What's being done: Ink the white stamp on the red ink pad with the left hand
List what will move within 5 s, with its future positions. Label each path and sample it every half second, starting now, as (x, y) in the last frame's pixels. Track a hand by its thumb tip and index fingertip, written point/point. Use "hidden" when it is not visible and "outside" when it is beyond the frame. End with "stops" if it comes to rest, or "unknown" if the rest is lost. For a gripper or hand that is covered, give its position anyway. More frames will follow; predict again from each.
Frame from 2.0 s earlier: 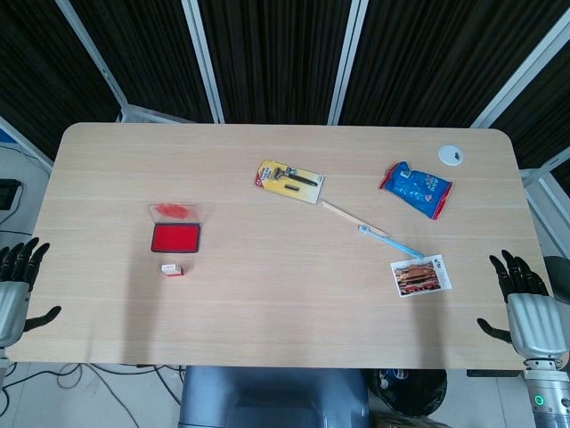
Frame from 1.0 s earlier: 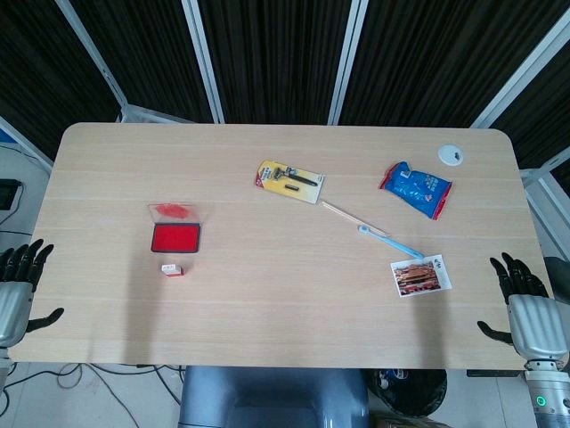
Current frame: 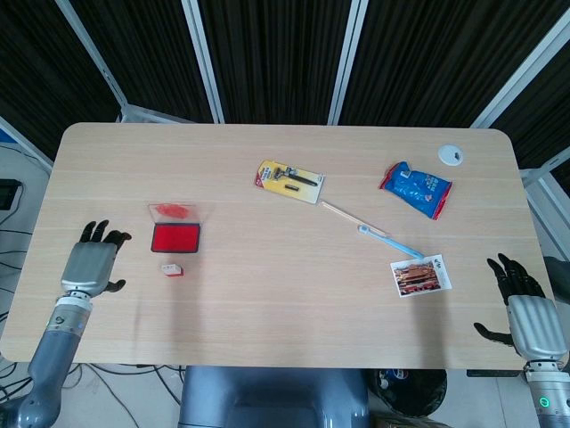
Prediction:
small white and red stamp: (172, 270) (172, 270) (172, 270) (172, 270) (172, 270) (172, 271) (171, 268) (169, 258) (164, 237) (168, 235) (170, 239)
left robot hand: (124, 282)/(130, 237) (155, 277)/(161, 241) (163, 278)/(167, 244) (169, 279)/(172, 255) (171, 278)/(173, 261) (170, 277)/(172, 263) (168, 274)/(171, 262) (166, 263)/(170, 251) (161, 244)/(167, 231) (166, 243)/(172, 229) (167, 245)/(174, 233)

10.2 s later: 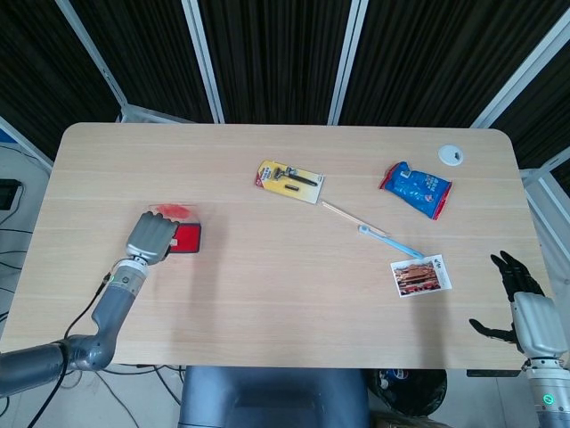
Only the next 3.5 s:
small white and red stamp: (167, 240) (163, 261) (166, 268) stops
left robot hand: (167, 249)/(173, 234) (163, 267)/(169, 253) (165, 274)/(172, 261) (165, 275)/(173, 261) (164, 276)/(174, 256) (160, 279)/(177, 244) (137, 284)/(151, 235) (103, 291)/(107, 228)

